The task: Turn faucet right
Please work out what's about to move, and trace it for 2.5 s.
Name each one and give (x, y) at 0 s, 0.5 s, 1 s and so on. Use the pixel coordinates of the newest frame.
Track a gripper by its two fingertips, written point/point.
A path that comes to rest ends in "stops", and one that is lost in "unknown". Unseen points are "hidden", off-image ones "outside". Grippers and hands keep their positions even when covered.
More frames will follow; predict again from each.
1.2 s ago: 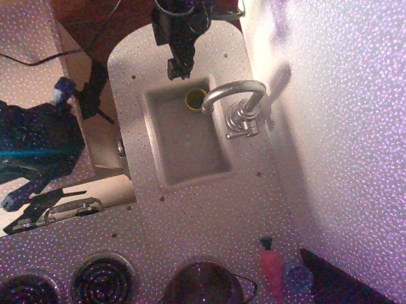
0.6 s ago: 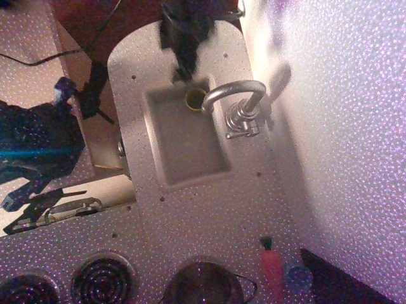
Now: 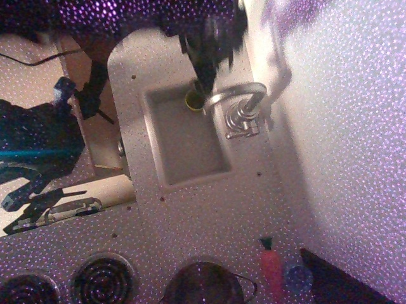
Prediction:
silver gooseneck faucet: (239, 108) (242, 114) (242, 115) (244, 115) (250, 114) (255, 114)
black robot gripper: (198, 91)/(208, 94) (208, 115)/(218, 119) (208, 125)/(217, 129) (214, 128)/(224, 130) (235, 122)/(246, 122) (253, 116)/(266, 114)

